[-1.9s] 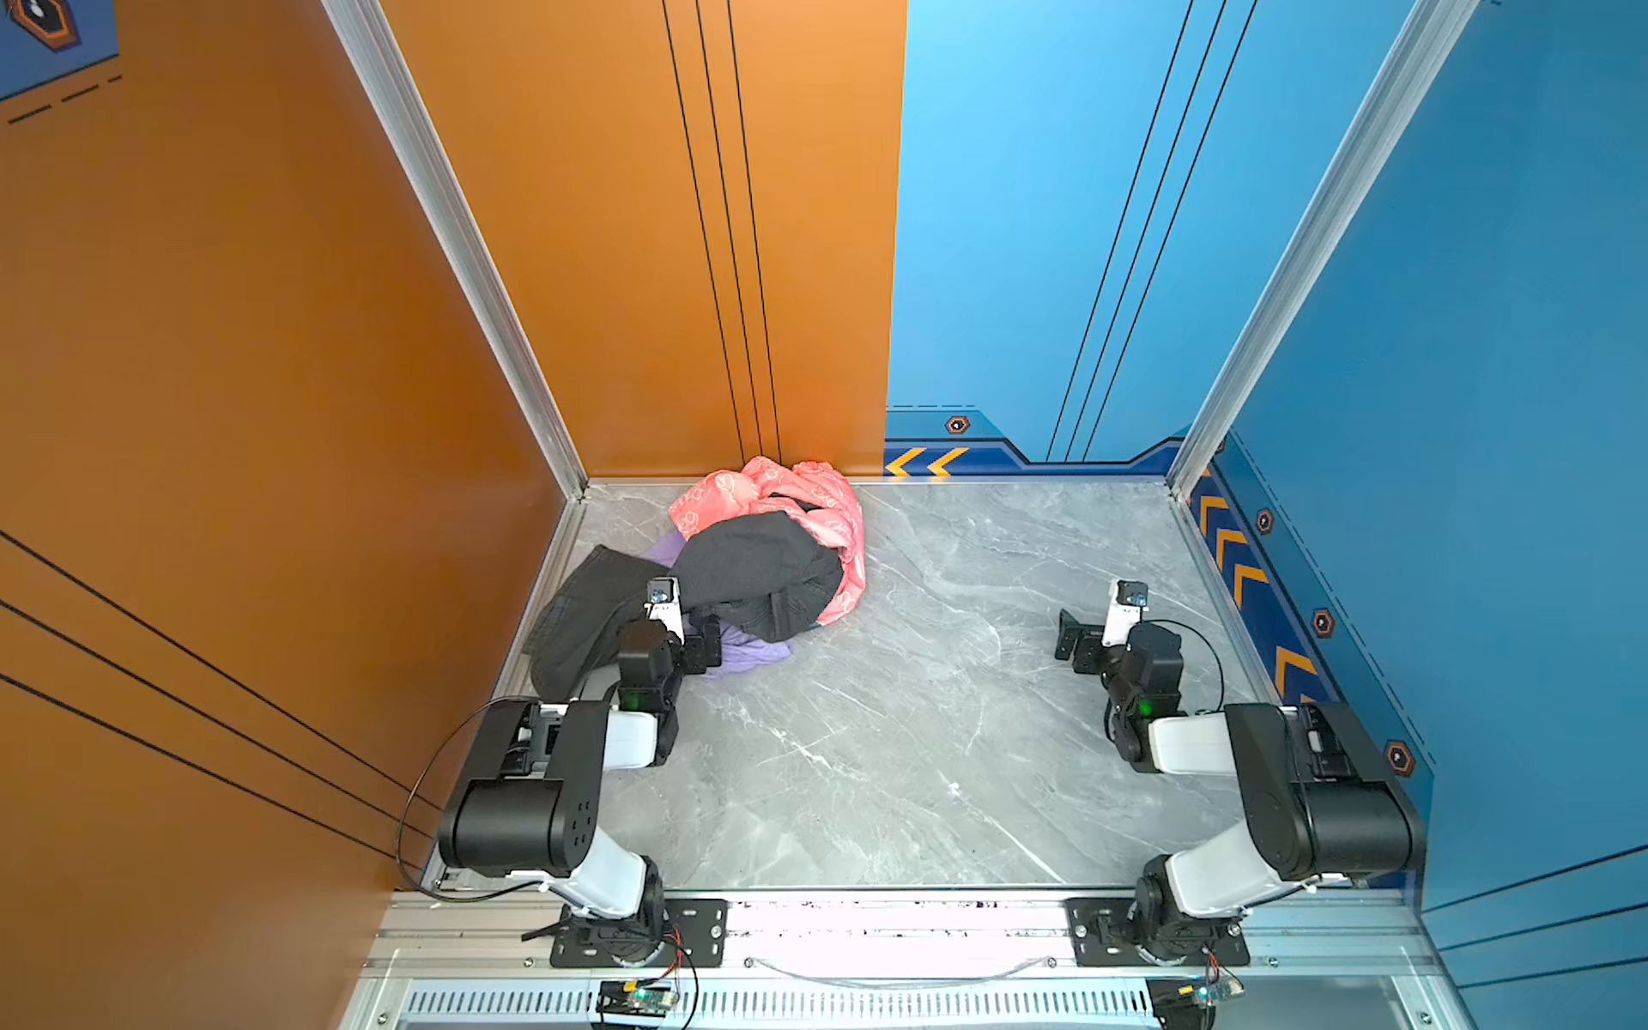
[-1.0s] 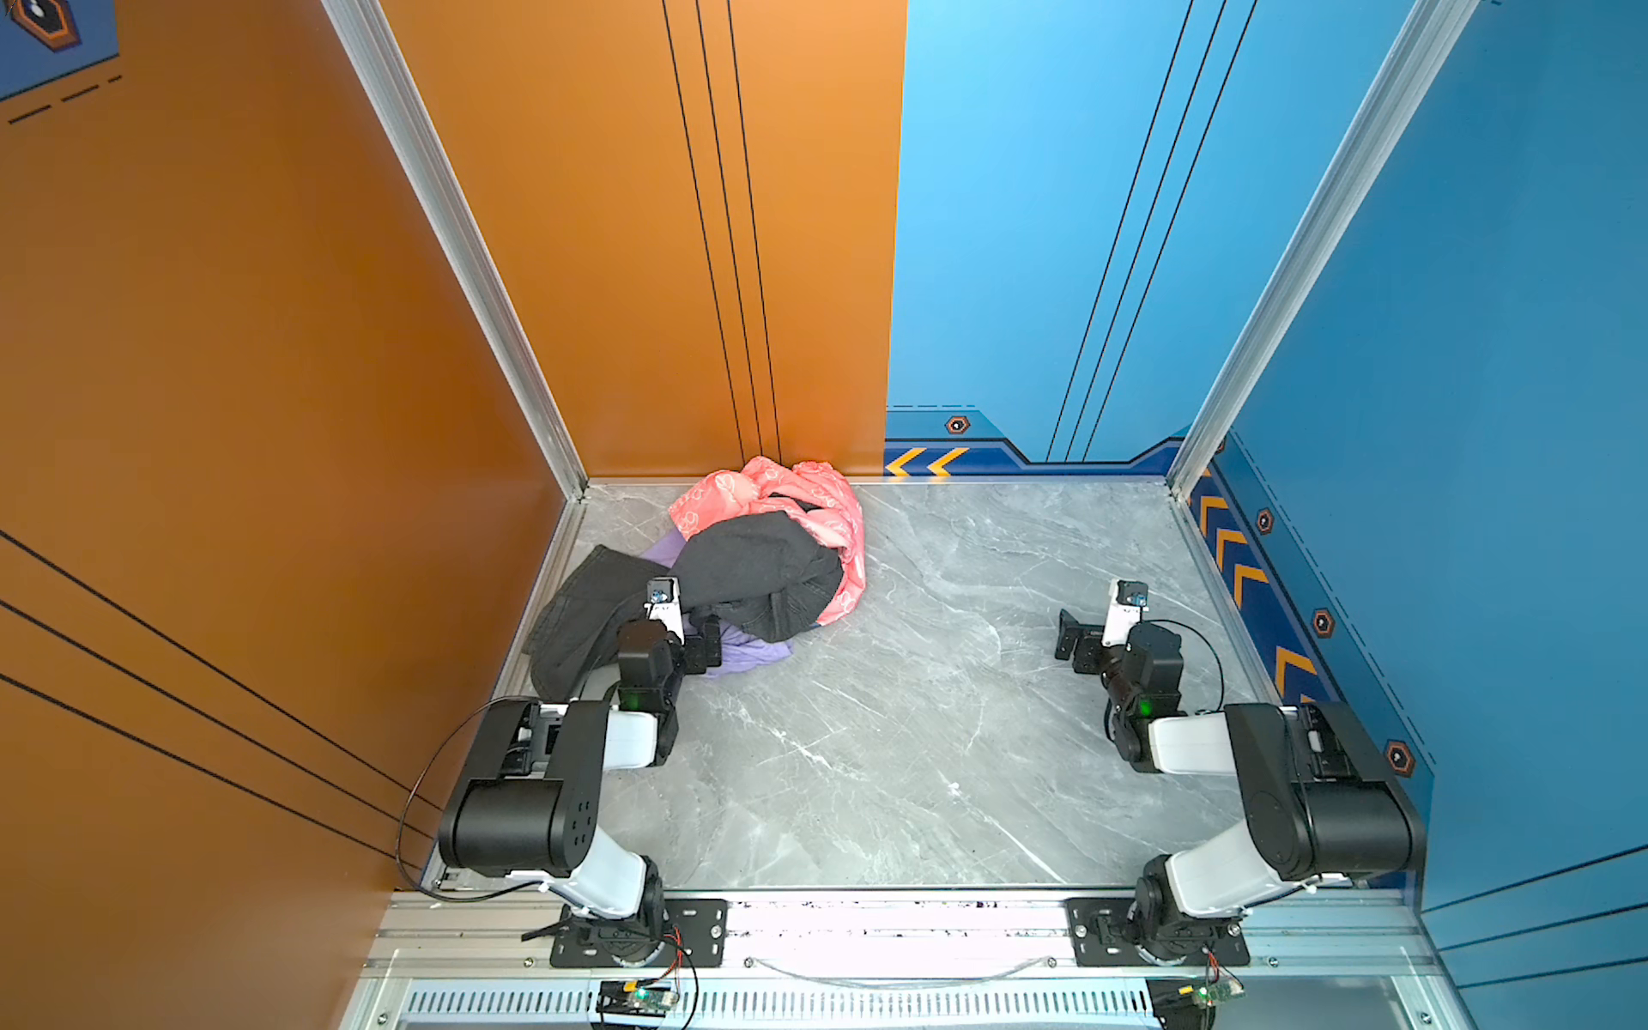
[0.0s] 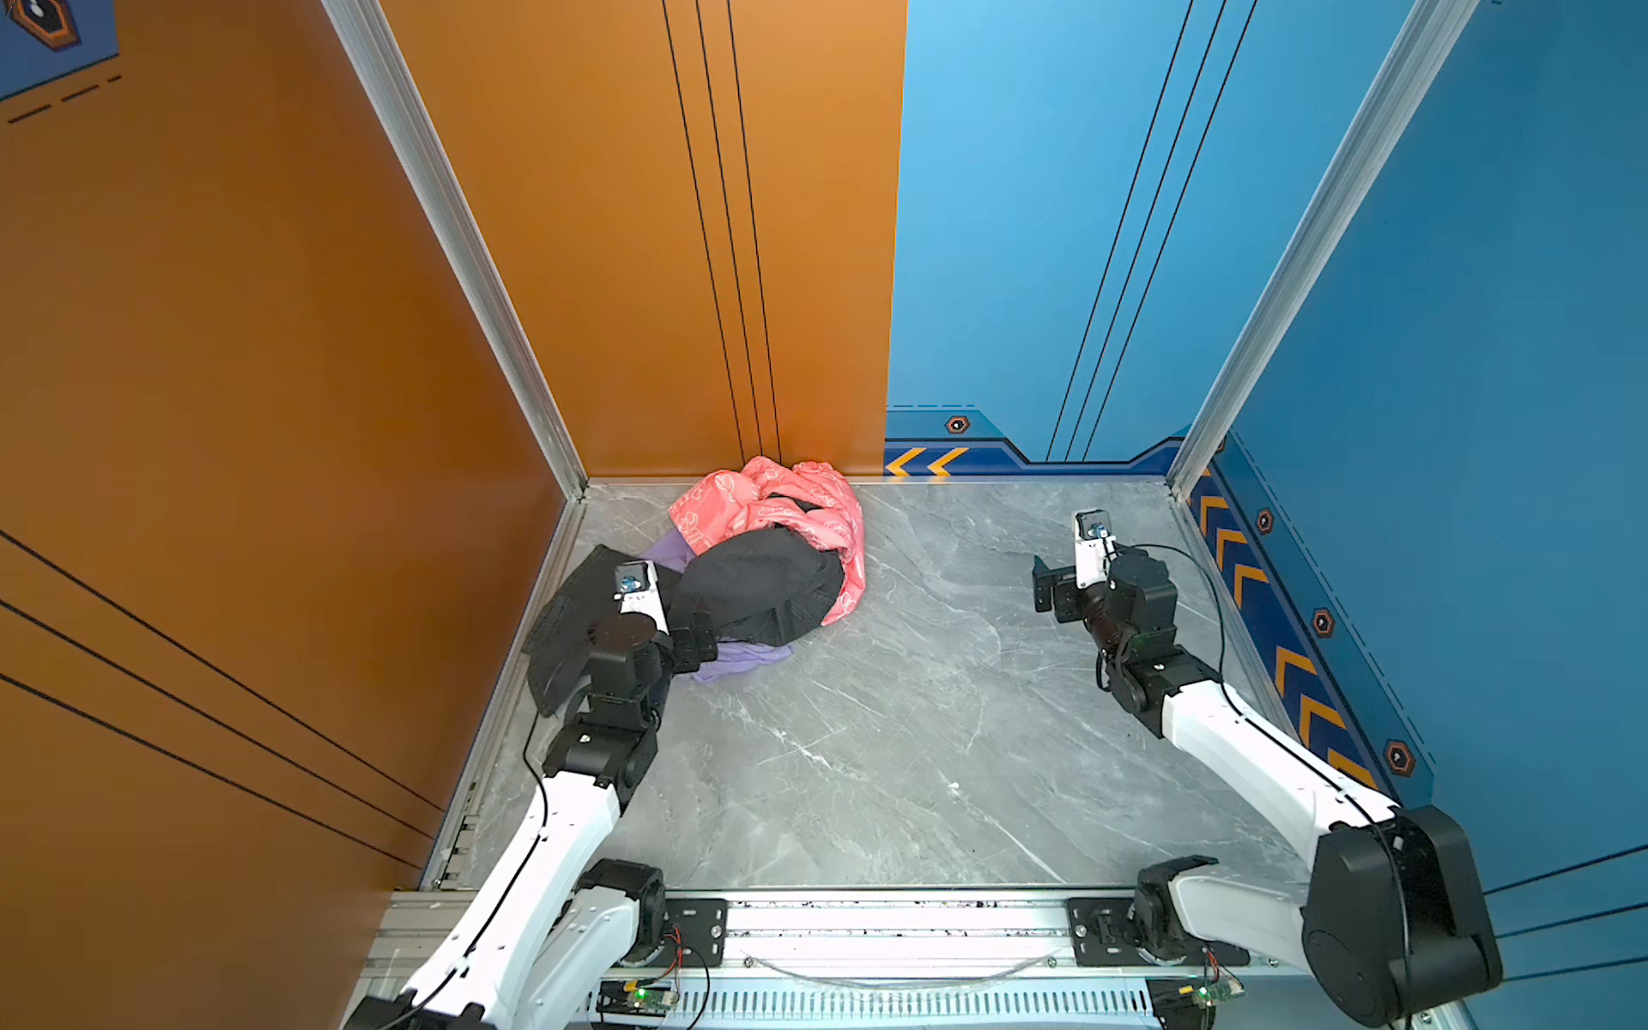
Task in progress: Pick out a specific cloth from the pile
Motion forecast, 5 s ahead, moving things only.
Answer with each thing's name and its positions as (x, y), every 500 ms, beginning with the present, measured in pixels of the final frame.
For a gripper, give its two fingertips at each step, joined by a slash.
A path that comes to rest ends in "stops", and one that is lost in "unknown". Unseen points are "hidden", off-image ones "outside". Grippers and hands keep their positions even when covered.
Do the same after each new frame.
purple cloth: (716, 613) (716, 613) (716, 613) (716, 613) (716, 613) (716, 613) (714, 609) (704, 598) (685, 582) (684, 559) (699, 515)
dark grey cloth: (693, 603) (693, 603) (693, 603) (693, 603) (693, 603) (693, 603) (693, 599) (702, 577) (707, 557) (723, 544) (749, 534)
pink cloth: (780, 528) (780, 528) (780, 528) (780, 528) (780, 528) (780, 528) (780, 528) (782, 532) (784, 546) (784, 562) (794, 570)
robot's left gripper: (630, 611)/(701, 603) (618, 643)/(681, 616) (667, 679)/(709, 652) (672, 696)/(704, 666) (681, 688)/(703, 659) (695, 676)/(709, 655) (704, 659)/(706, 657) (693, 587)/(694, 586) (675, 536)/(676, 534) (678, 455)/(680, 453) (710, 375)/(711, 374)
robot's right gripper: (1037, 560)/(1107, 547) (1037, 528)/(1108, 515) (968, 541)/(1035, 529) (913, 552)/(975, 535) (903, 540)/(965, 523) (902, 541)/(964, 524) (901, 541)/(962, 523) (898, 541)/(958, 523) (897, 542)/(957, 524) (895, 542)/(955, 523) (887, 525)/(946, 506)

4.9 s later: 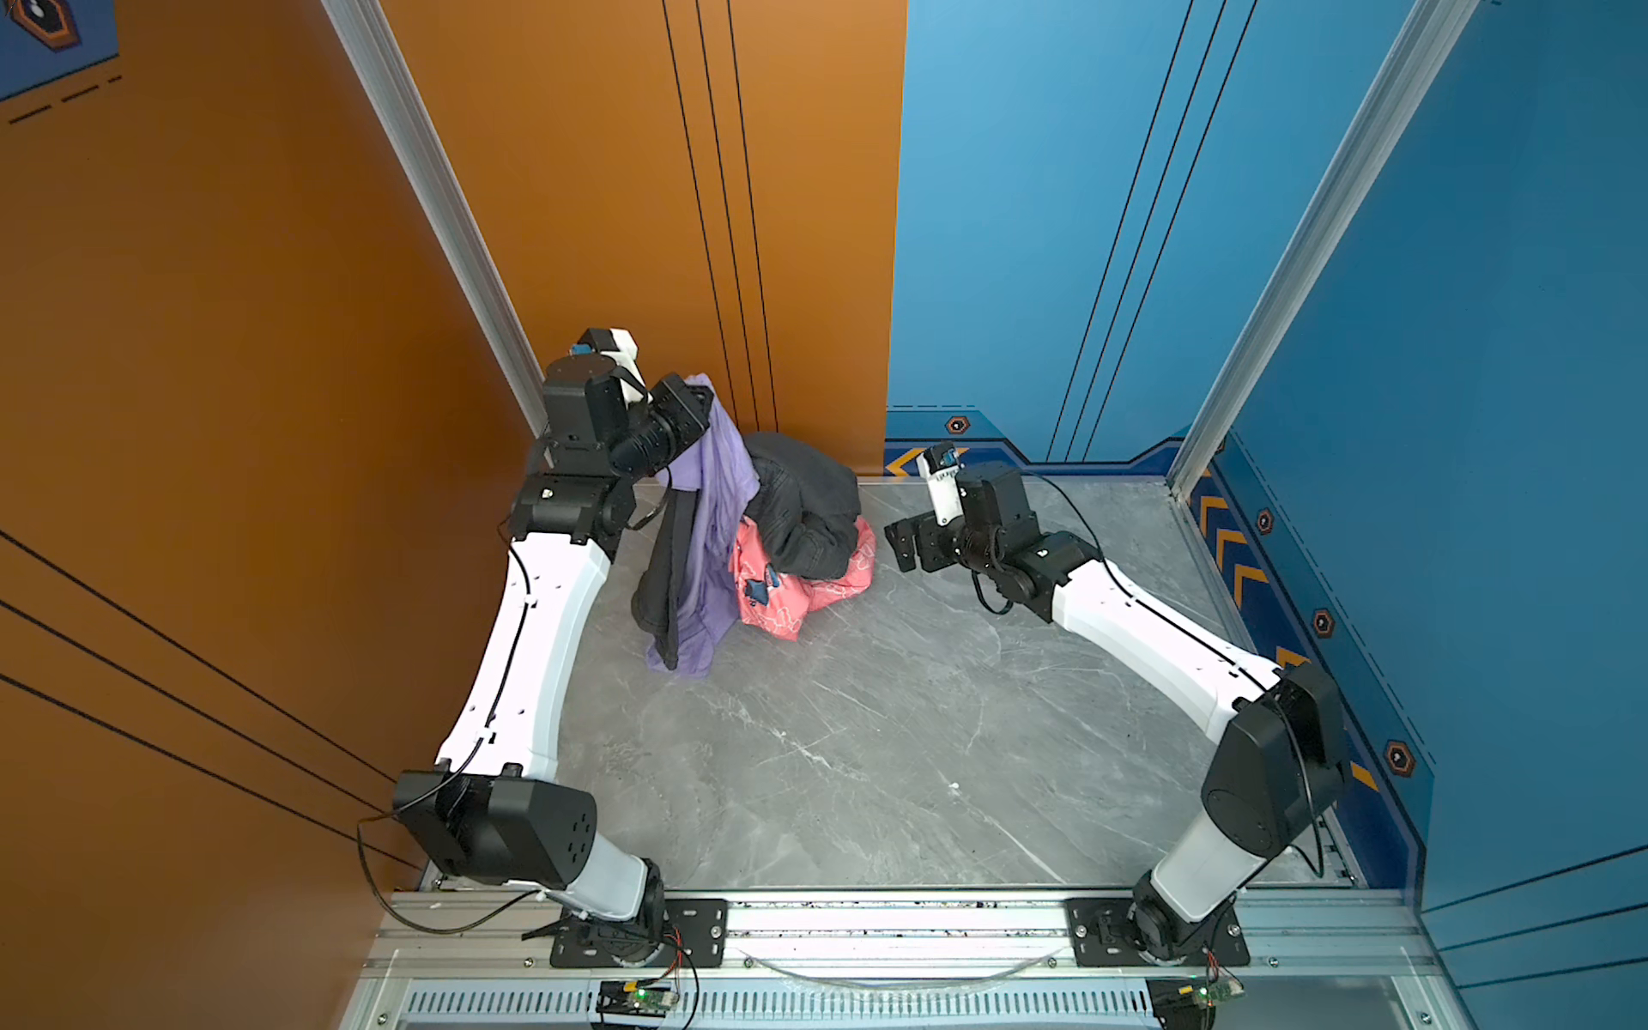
purple cloth: (700, 525) (691, 444) (751, 461) (793, 542) (790, 576) (788, 577) (788, 577) (788, 577) (793, 568) (819, 542) (845, 531)
dark grey cloth: (749, 533) (744, 539) (762, 578) (775, 603) (771, 603) (767, 603) (767, 603) (767, 603) (767, 601) (764, 594) (765, 587)
robot's left gripper: (708, 392)/(710, 390) (664, 246)/(665, 244) (713, 180)/(714, 178) (889, 430)/(938, 418) (784, 450)/(851, 452) (716, 550)/(768, 534) (756, 576)/(799, 569) (770, 588)/(792, 586) (782, 554)/(783, 554) (811, 450)/(812, 450) (869, 422)/(870, 422)
robot's right gripper: (888, 531)/(947, 512) (880, 520)/(937, 499) (887, 501)/(945, 482) (975, 477)/(1042, 472) (950, 487)/(1014, 483) (893, 503)/(954, 491) (881, 500)/(941, 489) (880, 500)/(940, 490) (878, 498)/(938, 487) (866, 476)/(920, 462) (868, 471)/(910, 455)

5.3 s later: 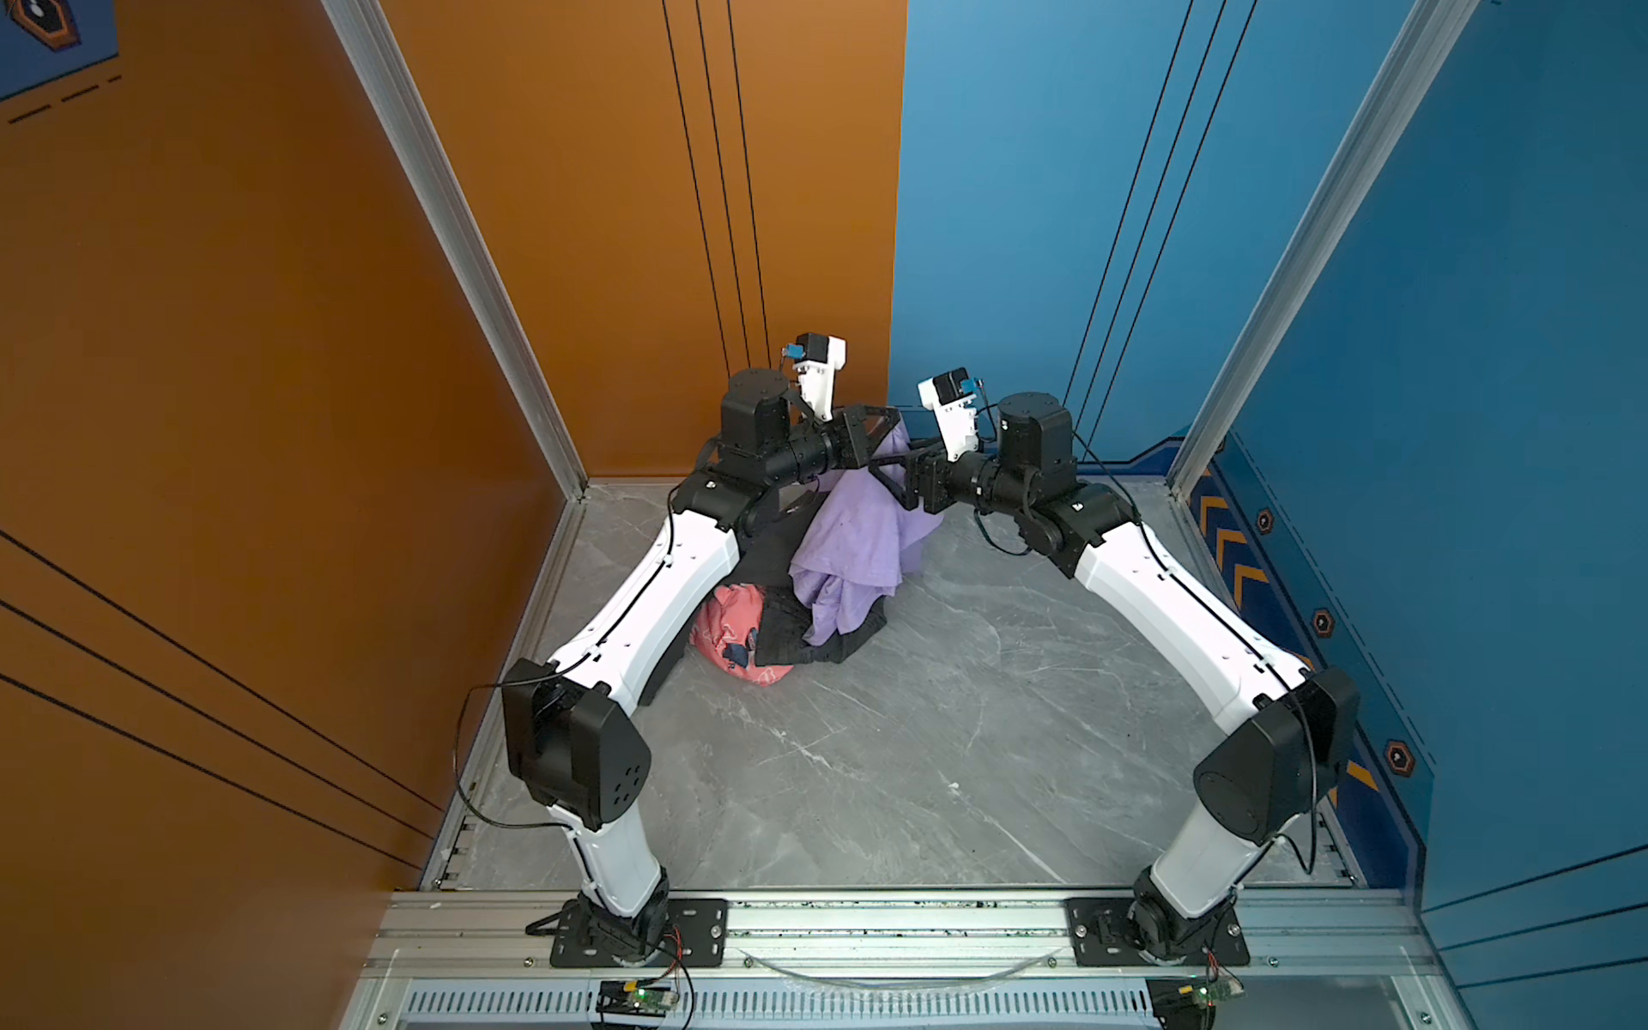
purple cloth: (860, 536) (886, 536) (930, 504) (1026, 463) (1081, 445) (1130, 451) (1094, 477) (1078, 508) (1081, 555) (1088, 566) (1089, 566)
robot's left gripper: (899, 415)/(899, 415) (909, 417)/(910, 417) (865, 411)/(898, 410) (816, 415)/(863, 416) (784, 422)/(833, 420) (776, 423)/(824, 418) (776, 423)/(824, 418) (775, 433)/(823, 426) (772, 433)/(820, 425) (777, 434)/(826, 425) (787, 435)/(836, 426)
robot's right gripper: (871, 465)/(906, 451) (896, 456)/(898, 455) (962, 428)/(964, 428) (1066, 367)/(1068, 367) (1155, 325)/(1158, 325) (1185, 325)/(1188, 325) (1127, 384)/(1129, 385) (1137, 413)/(1140, 413) (1135, 539)/(1150, 542) (1149, 570)/(1210, 588) (1092, 492)/(1154, 510)

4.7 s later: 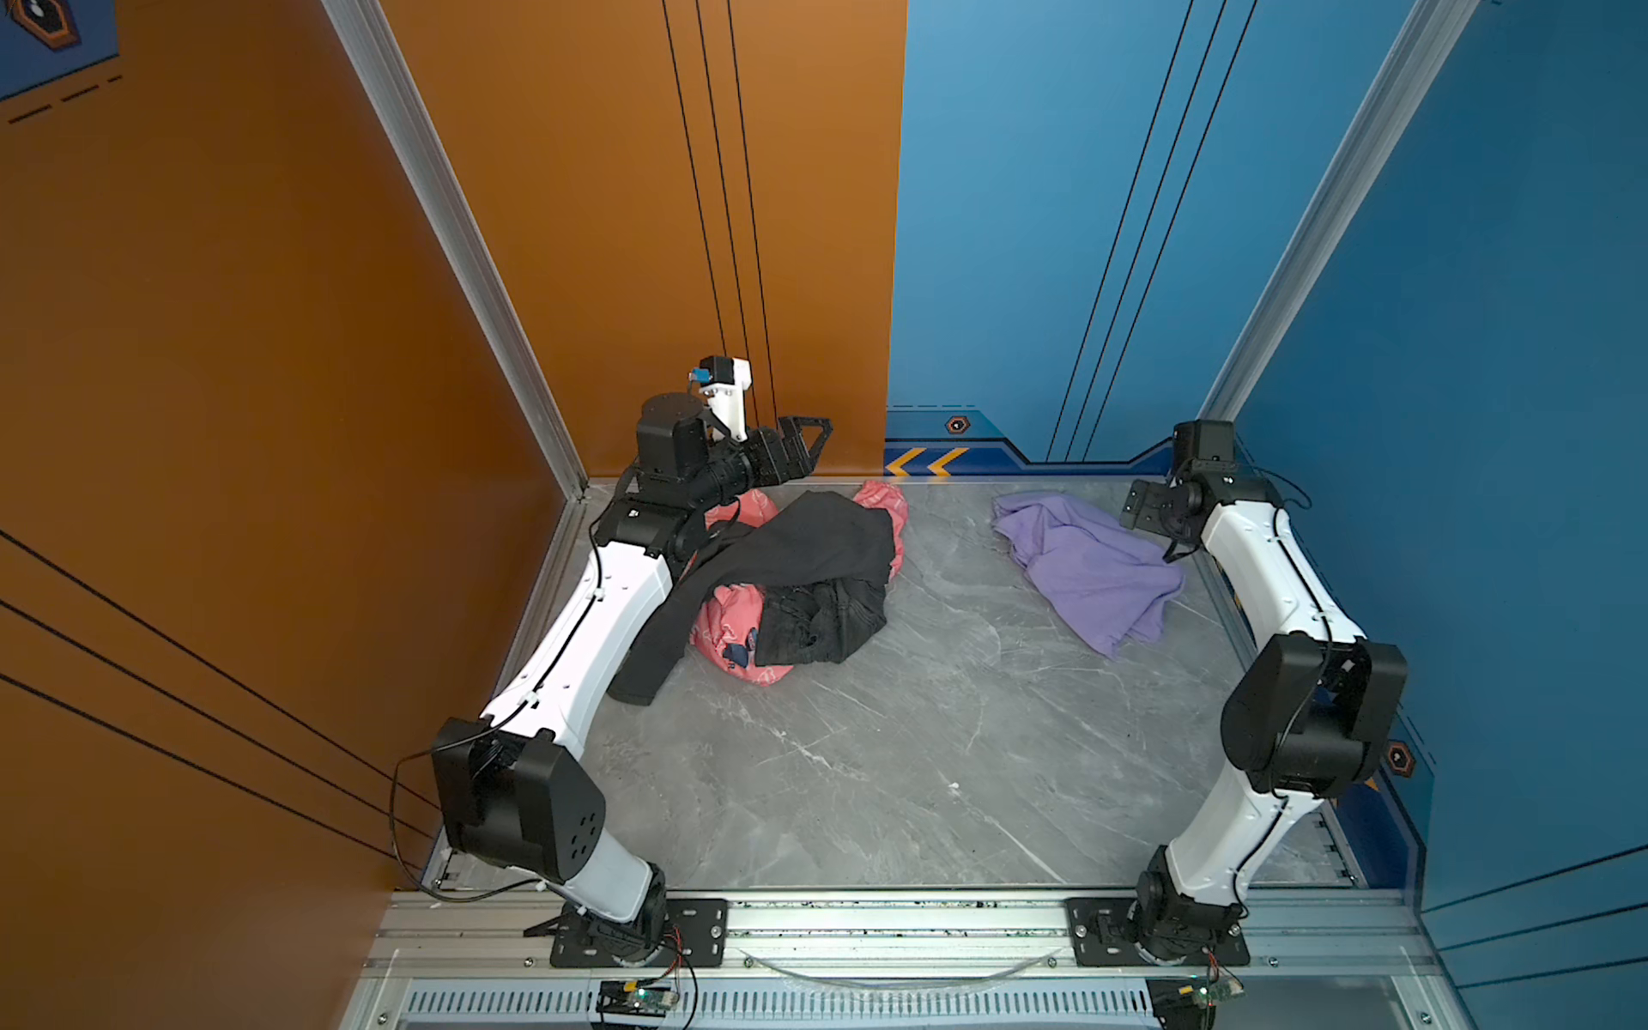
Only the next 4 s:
robot's left gripper: (782, 434)/(830, 425) (783, 437)/(833, 428) (766, 452)/(819, 444) (719, 492)/(778, 480) (661, 561)/(728, 552) (623, 602)/(689, 589) (621, 625)/(685, 614) (638, 621)/(700, 616) (642, 619)/(704, 615)
robot's right gripper: (1137, 514)/(1204, 534) (1079, 524)/(1137, 544) (1071, 578)/(1124, 605) (1076, 573)/(1128, 602) (1115, 544)/(1172, 572) (1084, 592)/(1148, 605) (1071, 620)/(1134, 627) stops

